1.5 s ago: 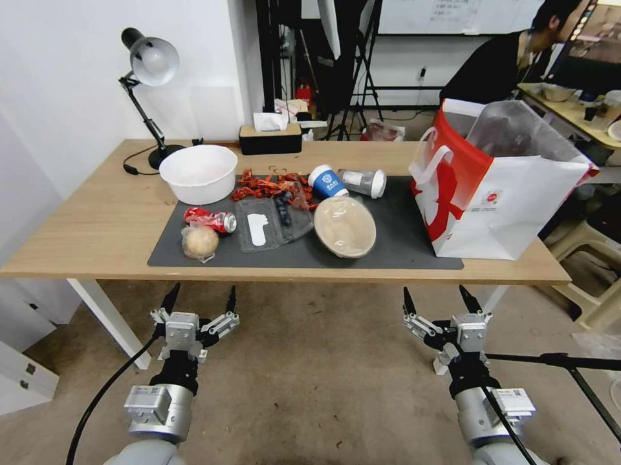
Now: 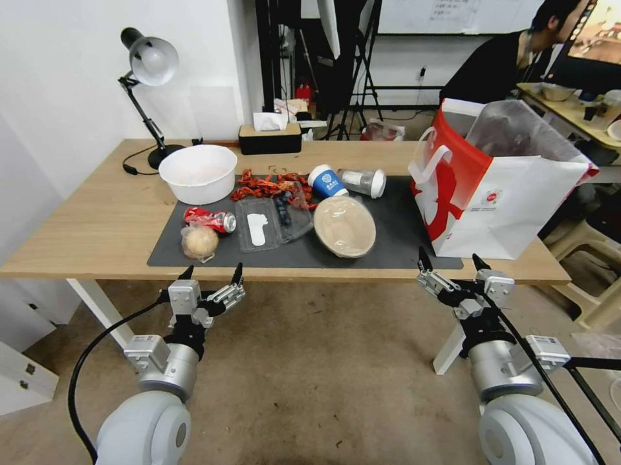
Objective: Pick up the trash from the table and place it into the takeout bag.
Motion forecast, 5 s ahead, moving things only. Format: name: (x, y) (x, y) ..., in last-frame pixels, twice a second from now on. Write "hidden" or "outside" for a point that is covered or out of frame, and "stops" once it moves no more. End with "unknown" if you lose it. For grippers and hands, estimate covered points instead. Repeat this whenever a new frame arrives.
beige paper bowl: (344, 227) (344, 227) (344, 227) (344, 227) (343, 228) (371, 191) (466, 96) (524, 103) hidden hidden hidden
robot's right gripper: (451, 259) (420, 250) (370, 240) (361, 243) (367, 245) (404, 215) (515, 119) (571, 116) (567, 123) (503, 142) (457, 235)

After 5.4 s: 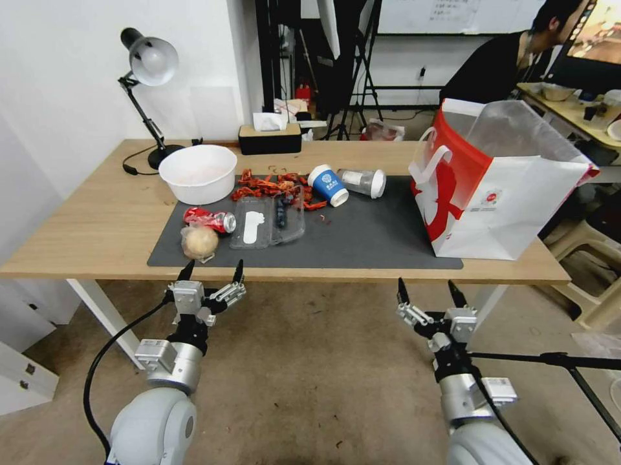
blue paper cup: (328, 184) (328, 184) (328, 184) (328, 184) (328, 184) (328, 184) (328, 183) (328, 182) (335, 166) (386, 80) hidden
robot's right gripper: (427, 288) (426, 286) (414, 248) (387, 204) (354, 187) (341, 182) (336, 188) (335, 193) (340, 179) (398, 96) (501, 108)

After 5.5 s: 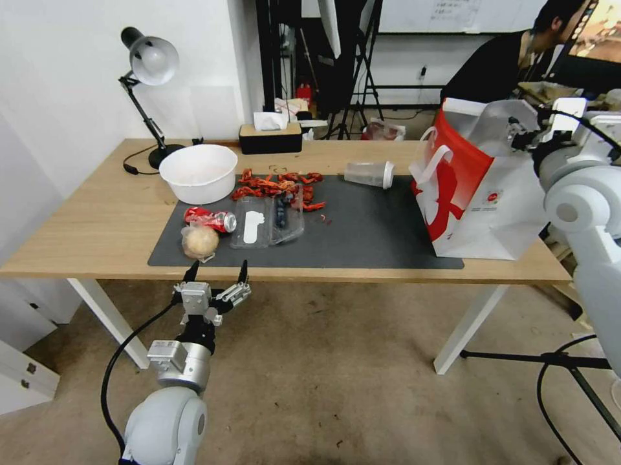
robot's right gripper: (533, 120) (525, 70) (461, 146) (456, 241) (439, 285) (436, 279) (423, 250) (400, 205) (379, 175) (372, 163) (360, 148)

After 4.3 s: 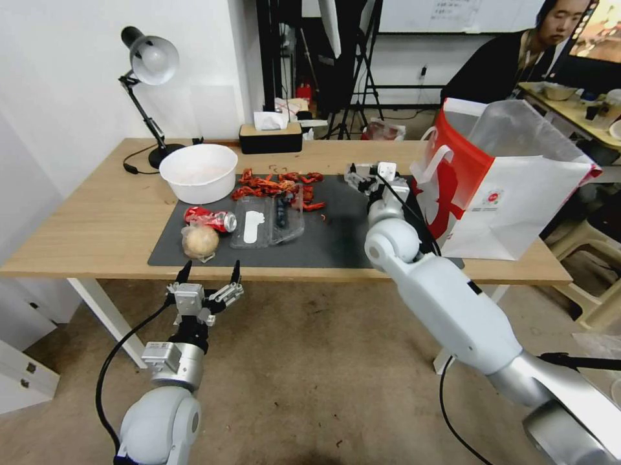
clear plastic cup with white lid: (370, 174) (370, 174) (370, 174) (370, 174) (370, 174) (370, 174) (370, 174) (370, 174) (370, 174) (369, 166) (361, 136)
robot's right gripper: (373, 169) (368, 149) (354, 153) (357, 157) (360, 154) (361, 164) (365, 168) (367, 171) (368, 174) (369, 174) (357, 151)

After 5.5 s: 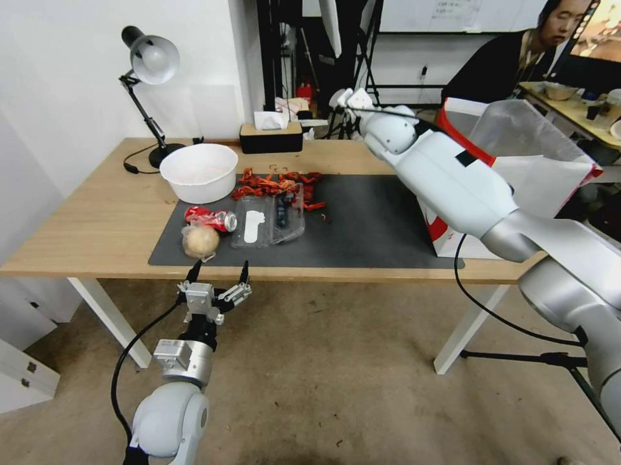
clear plastic cup with white lid: (353, 106) (398, 86) (443, 67) (476, 93) (495, 118) hidden hidden hidden hidden hidden hidden
robot's left gripper: (222, 269) (225, 269) (230, 270) (236, 272) (240, 273) (244, 273) (245, 274) (243, 276) (238, 277) (235, 278) (231, 280)
robot's right gripper: (351, 109) (382, 67) (446, 69) (472, 85) (492, 118) (517, 109) (484, 99) (438, 134) (434, 177) (444, 240) (439, 277)

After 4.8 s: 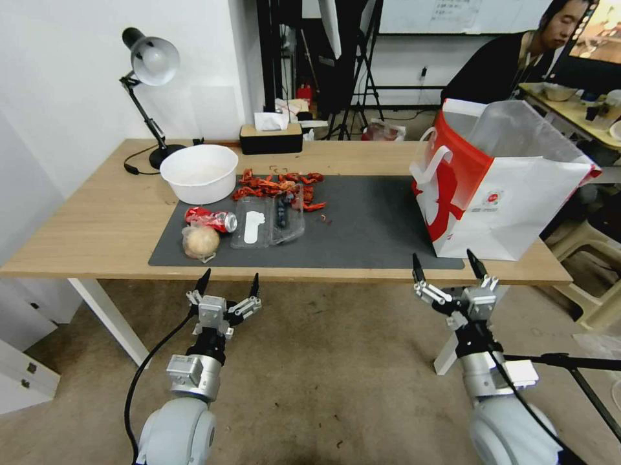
plastic-wrapped bun: (200, 242) (200, 242) (200, 242) (200, 242) (200, 242) (199, 239) (202, 223) (250, 185) (313, 160) (396, 120) (446, 98)
robot's left gripper: (232, 280) (231, 279) (230, 275) (207, 252) (198, 244) (199, 243) (191, 235) (243, 194) (300, 168) (389, 125) (457, 101)
robot's right gripper: (443, 266) (440, 284) (441, 283) (439, 282) stops

